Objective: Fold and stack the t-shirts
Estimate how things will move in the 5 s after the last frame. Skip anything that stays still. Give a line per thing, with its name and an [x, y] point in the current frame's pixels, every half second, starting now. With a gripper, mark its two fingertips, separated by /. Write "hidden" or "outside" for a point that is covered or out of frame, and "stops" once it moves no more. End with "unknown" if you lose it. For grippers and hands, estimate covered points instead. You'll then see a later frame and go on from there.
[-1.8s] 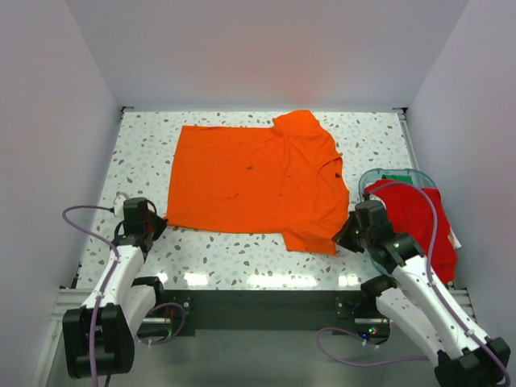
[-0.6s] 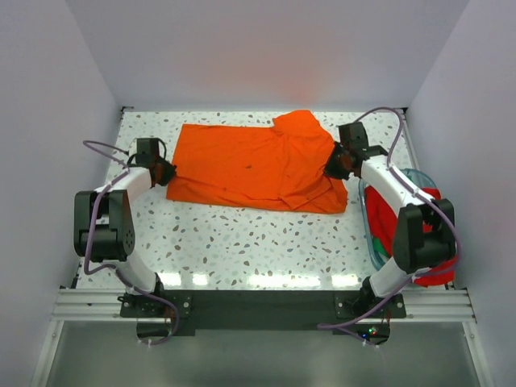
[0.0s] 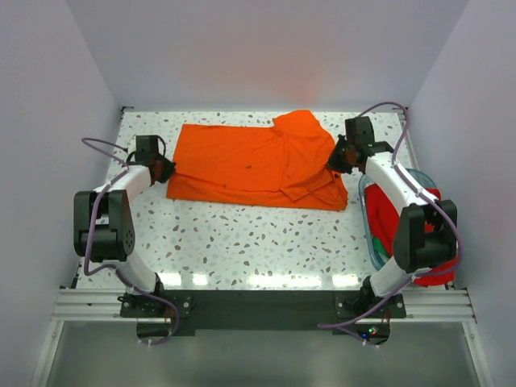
robot's left gripper: [173, 171]/[173, 171] [172, 171]/[172, 171] [171, 165]/[171, 165] [173, 169]/[173, 169] [171, 170]/[171, 170] [168, 169]/[177, 158] [176, 180]/[185, 170] [181, 181]/[190, 172] stops
robot's right gripper: [327, 166]/[327, 166] [331, 164]/[331, 164] [331, 164]/[331, 164] [327, 161]/[327, 161] [325, 158]/[325, 158] [321, 154]/[330, 159] [310, 176]/[319, 180] [309, 178]/[317, 183] [311, 178]/[312, 179] [306, 157]/[306, 157] [295, 151]/[306, 157]

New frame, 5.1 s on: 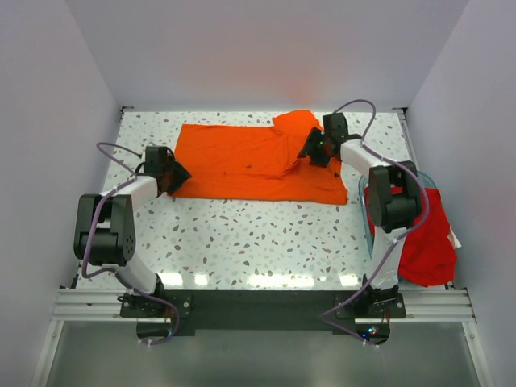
orange t-shirt: [260, 160] [260, 160] [260, 160] [260, 160] [260, 160] [258, 161] [254, 164] [247, 170] [241, 175] [243, 178] [247, 186]
robot's left gripper: [181, 185]/[190, 176] [180, 184]/[189, 175] [168, 187]/[178, 176] [166, 203]/[175, 192] [171, 196]/[176, 190] [171, 195]/[171, 194] [161, 195]/[162, 195] [152, 208]/[152, 207] [151, 221]/[151, 221] [151, 222]/[152, 221] [151, 227]/[151, 227]
robot's right gripper: [299, 157]/[310, 163] [293, 167]/[294, 168] [282, 155]/[291, 158] [309, 169]/[320, 174] [324, 193]/[339, 201] [328, 193]/[343, 201] [331, 198]/[340, 202] [339, 215]/[339, 215] [328, 210]/[342, 216] [328, 203]/[333, 205] [341, 213]/[341, 213]

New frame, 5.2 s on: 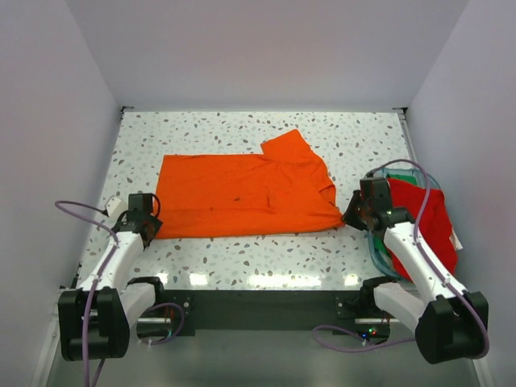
robot's left gripper: [146, 236]/[152, 227] [139, 196]/[151, 181] [153, 164]/[164, 156] [159, 159]/[170, 152] [164, 156]/[171, 151] [169, 151]/[170, 151] [170, 150]/[170, 150] [162, 156]/[169, 153] [167, 154]/[167, 154] [168, 145]/[168, 145] [164, 146]/[164, 146]
robot's right gripper: [341, 218]/[346, 220] [330, 186]/[345, 191] [311, 141]/[324, 144] [303, 135]/[315, 137] [297, 137]/[309, 139] [286, 135]/[298, 136] [292, 136]/[293, 136] [294, 137]/[294, 137] [296, 130]/[296, 130] [306, 126]/[306, 126] [313, 139]/[313, 139]

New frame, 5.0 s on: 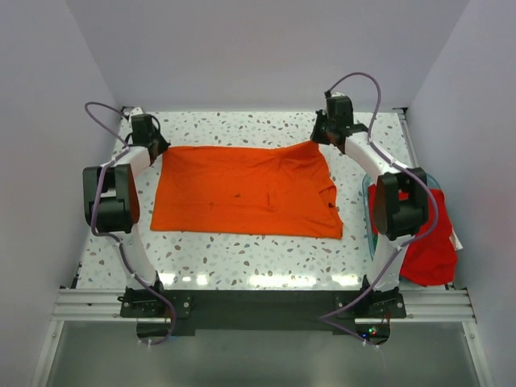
orange t-shirt: [248, 190] [246, 200] [246, 202] stops
robot's left gripper: [164, 145]/[164, 145] [161, 156]/[161, 156] [156, 164]/[156, 164] [152, 180]/[156, 175] [152, 184]/[160, 175] [159, 197]/[166, 190] [162, 193]/[164, 191] [160, 189]/[160, 188] [159, 196]/[164, 191] [161, 189]/[161, 189] [154, 185]/[154, 185]
robot's right gripper: [312, 137]/[312, 137] [314, 166]/[314, 166] [318, 184]/[318, 184] [317, 198]/[317, 198] stops

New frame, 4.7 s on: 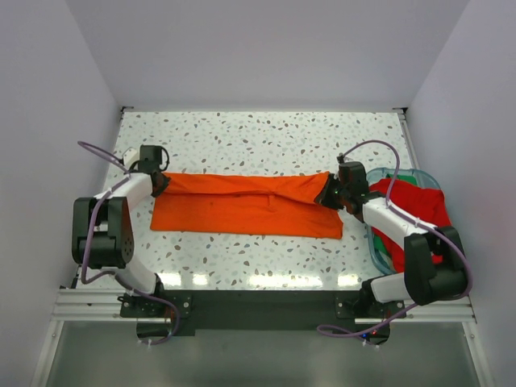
robot's left gripper: [159, 188]/[159, 188] [153, 188]/[153, 188] [153, 203]/[159, 196] [163, 189]/[169, 184] [166, 194]/[170, 189] [166, 194]/[170, 189] [167, 194]/[171, 189] [197, 176]/[209, 170] [268, 178]/[282, 181] [280, 188]/[290, 191] [283, 190]/[286, 192]
robot's right gripper: [316, 200]/[316, 200] [316, 200]/[316, 200] [311, 203]/[322, 207] [284, 180]/[298, 182] [280, 191]/[285, 190] [280, 201]/[280, 201] [273, 211]/[284, 210] [317, 189]/[327, 191] [318, 202]/[327, 205] [318, 205]/[324, 207] [318, 206]/[320, 206]

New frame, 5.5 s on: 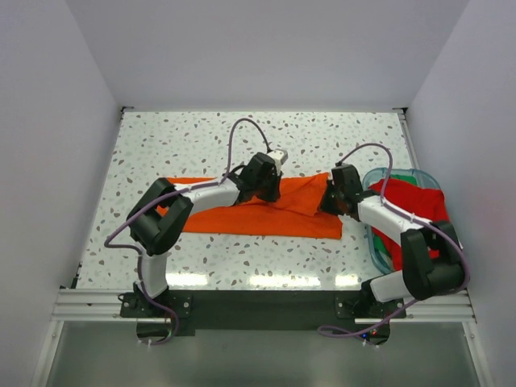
orange t-shirt: [246, 206] [246, 206] [246, 206] [246, 206] [246, 206] [245, 200] [252, 202] [263, 204] [263, 204] [264, 202] [271, 193]
robot's left gripper: [279, 196]/[279, 196] [274, 199]/[274, 199] [264, 205]/[273, 208] [272, 191]/[278, 193] [257, 197]/[262, 197] [227, 213]/[229, 213] [256, 217]/[260, 216] [276, 197]/[290, 195] [241, 218]/[244, 218] [241, 231]/[244, 231] [257, 226]/[265, 225]
robot's right gripper: [319, 208]/[319, 208] [319, 208]/[319, 208] [315, 222]/[321, 223] [313, 203]/[318, 204] [307, 213]/[313, 215] [303, 198]/[309, 199] [284, 147]/[293, 148] [267, 137]/[285, 138] [281, 143]/[297, 146] [280, 154]/[293, 155] [270, 140]/[288, 141]

